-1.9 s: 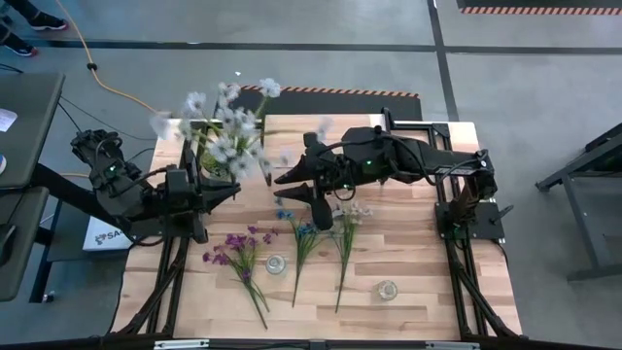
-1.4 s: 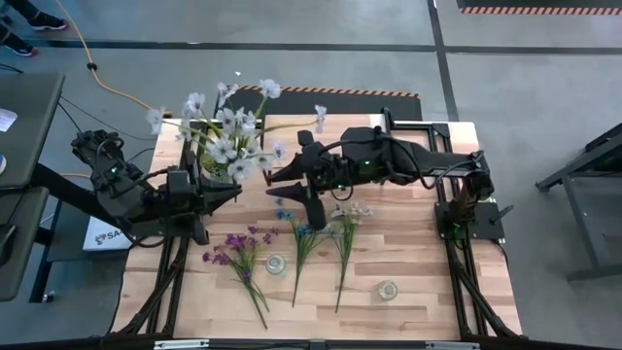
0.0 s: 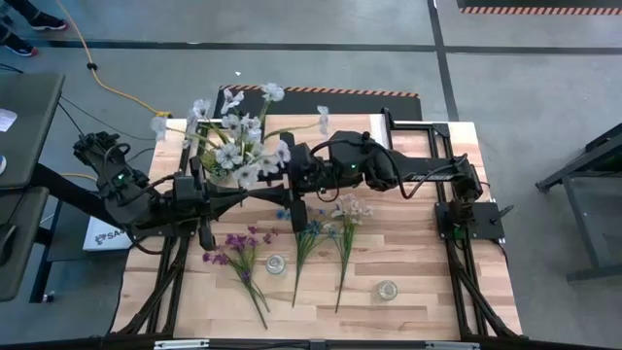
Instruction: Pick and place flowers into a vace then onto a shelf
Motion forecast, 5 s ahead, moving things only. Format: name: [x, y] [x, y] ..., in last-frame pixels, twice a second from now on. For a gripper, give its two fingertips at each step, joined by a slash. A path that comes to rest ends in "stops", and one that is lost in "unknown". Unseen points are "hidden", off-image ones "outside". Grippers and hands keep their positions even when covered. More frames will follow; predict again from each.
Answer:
white flower bunch: [239, 147] [240, 147] [241, 148] [242, 149] [243, 148] [244, 148] [254, 134] [270, 110] [284, 92] [280, 102] [272, 136]
robot's left gripper: [247, 191]/[248, 195] [248, 191]/[248, 195] [248, 192]/[249, 196] [248, 192]/[249, 196] [248, 193]/[249, 197] [248, 191]/[249, 199] [247, 189]/[250, 206] [248, 195]/[249, 213] [248, 197]/[249, 214] [248, 197]/[249, 214] [239, 196]/[242, 211]
robot's right gripper: [247, 192]/[246, 180] [241, 198]/[240, 181] [239, 198]/[238, 185] [239, 193]/[239, 186] [239, 190]/[239, 190] [239, 185]/[239, 184] [243, 171]/[243, 171] [257, 139]/[257, 139] [265, 127]/[265, 127] [265, 129]/[265, 129] [275, 176]/[275, 176]

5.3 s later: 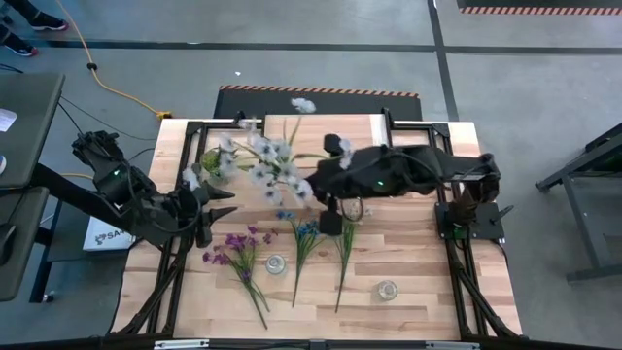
white flower bunch: [269, 167] [314, 190] [358, 212] [385, 231] [377, 246] [363, 259] [359, 264] [355, 269] [353, 273] stops
robot's right gripper: [294, 188]/[294, 188] [327, 209]/[327, 209] [364, 231]/[364, 231] [385, 256]/[385, 256] [388, 274]/[388, 274] [378, 286]/[378, 286] [378, 288]/[378, 288] [380, 285]/[380, 285] stops

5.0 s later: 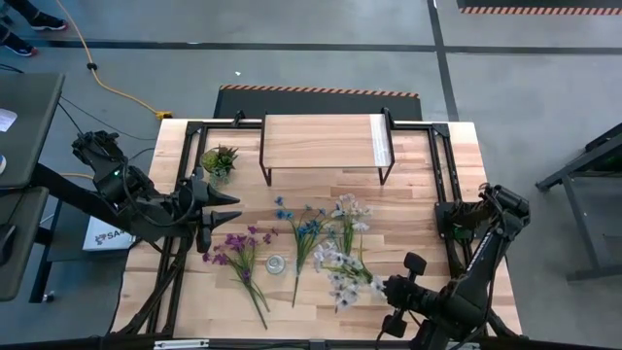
small clear glass vase: [387, 291] [386, 292] [385, 293] [384, 294] [384, 294] [384, 294] [383, 294] [380, 296] [380, 299] [383, 302] [385, 304]
robot's left gripper: [240, 200]/[242, 214] [240, 200]/[242, 214] [241, 200]/[243, 215] [240, 200]/[243, 214] [241, 200]/[243, 214] [241, 199]/[243, 214] [241, 201]/[244, 215] [246, 211]/[247, 225] stops
robot's right gripper: [376, 283]/[376, 283] [375, 285]/[375, 285] [378, 283]/[378, 283] [375, 288]/[375, 288] [377, 287]/[377, 287] [378, 289]/[378, 289] [377, 289]/[377, 289] [372, 291]/[372, 291] [375, 290]/[375, 290] [379, 295]/[380, 294] [381, 299]/[382, 297]

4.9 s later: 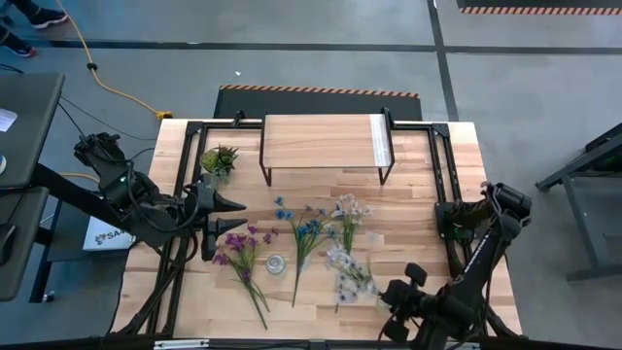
white flower bunch: [356, 277] [363, 286] [363, 296] [367, 298] [372, 299] [376, 298] [378, 300] [377, 300] [375, 300] [376, 299] [380, 297]
robot's right gripper: [381, 298]/[382, 296] [384, 304]/[384, 302] [385, 307]/[387, 302] [386, 307]/[388, 302] [386, 308]/[388, 303] [387, 310]/[390, 301] stops

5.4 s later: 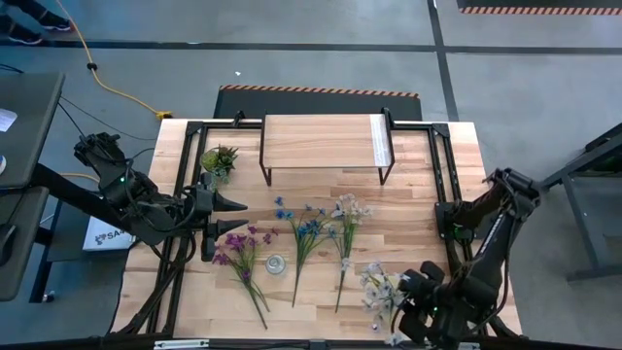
robot's right gripper: [398, 307]/[402, 297] [416, 315]/[420, 306] [425, 321]/[428, 312] [433, 326]/[437, 317] [439, 335]/[442, 326] [442, 345]/[446, 336] [436, 341]/[440, 332] [415, 334]/[419, 325] [411, 338]/[415, 329] [410, 332]/[414, 323] [409, 332]/[414, 324]

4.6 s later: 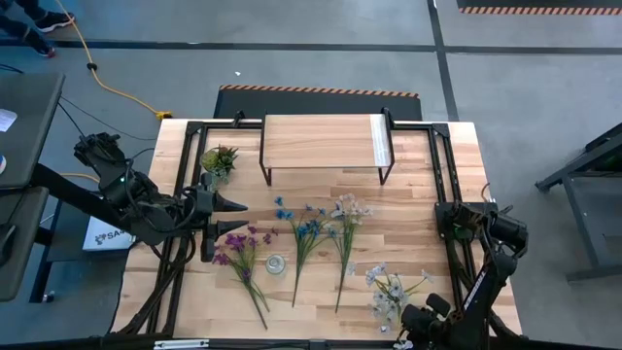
robot's left gripper: [248, 208]/[249, 223] [248, 208]/[249, 223] [248, 208]/[249, 224] [248, 209]/[249, 225] [248, 209]/[249, 225] [248, 212]/[248, 227] [250, 219]/[250, 235] [263, 248]/[262, 264] [265, 255]/[264, 271] [269, 255]/[269, 270] [289, 271]/[288, 286]
robot's right gripper: [410, 331]/[414, 323] [410, 333]/[415, 325] [415, 338]/[419, 330] [416, 327]/[422, 320] [411, 324]/[417, 316] [408, 320]/[413, 312] [418, 319]/[424, 311] [421, 333]/[426, 324] [407, 348]/[409, 336] [399, 310]/[401, 295] [407, 252]/[411, 237]

